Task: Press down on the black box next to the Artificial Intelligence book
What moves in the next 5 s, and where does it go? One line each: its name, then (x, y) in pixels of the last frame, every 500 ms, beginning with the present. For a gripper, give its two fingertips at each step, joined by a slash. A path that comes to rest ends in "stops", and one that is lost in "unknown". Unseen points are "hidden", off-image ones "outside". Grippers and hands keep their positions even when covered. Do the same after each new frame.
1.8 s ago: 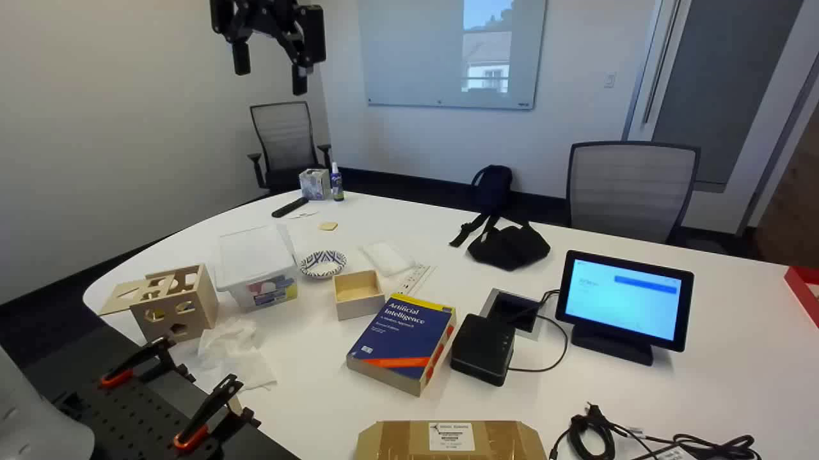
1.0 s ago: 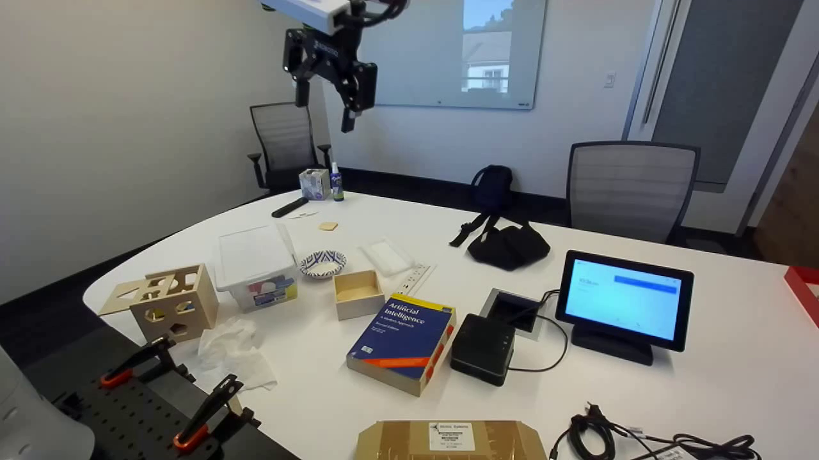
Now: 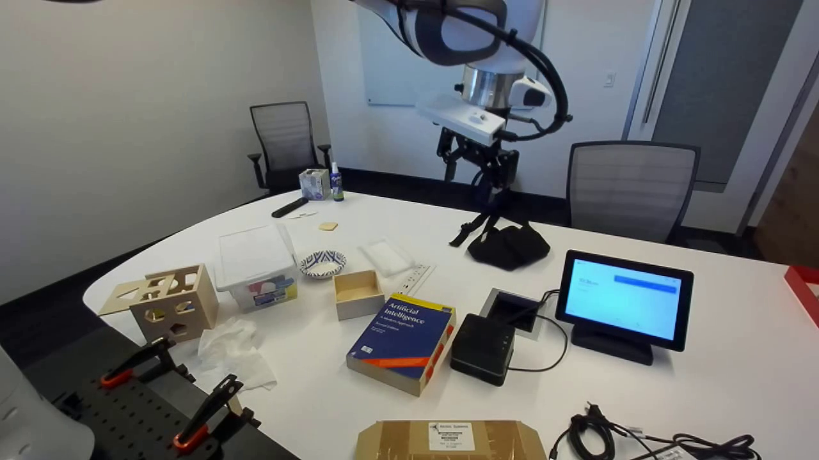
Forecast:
gripper: (487, 200)/(450, 181) (505, 249)/(469, 228) (505, 301)/(472, 277) (495, 330)/(469, 311) (487, 326)/(480, 321) (472, 327)/(471, 327) (470, 328)/(461, 320) (480, 325)/(462, 309) (470, 317)/(467, 314) (473, 321)/(473, 321) (476, 323)/(476, 322)

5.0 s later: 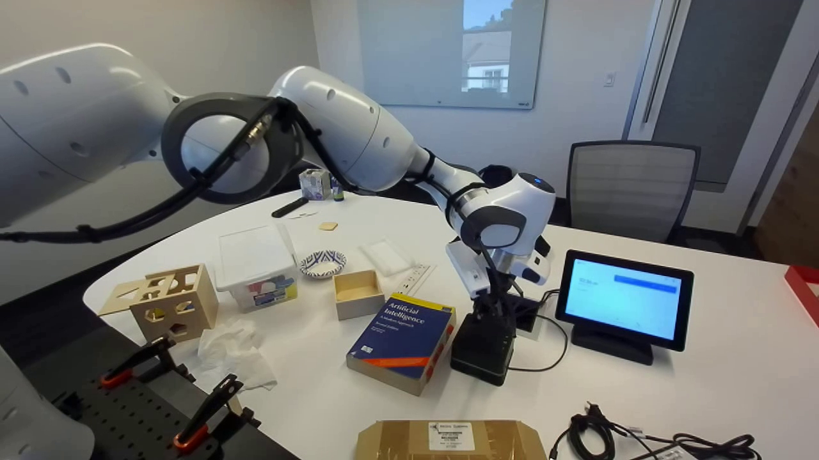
gripper: (476, 323)/(476, 322) (478, 321)/(478, 321) (480, 320)/(480, 320) (480, 321)/(480, 321) (482, 326)/(482, 325) (483, 332)/(483, 332) (482, 333)/(482, 333) (482, 333)/(482, 333) (481, 333)/(481, 333) (482, 330)/(482, 330) (489, 306)/(489, 306)

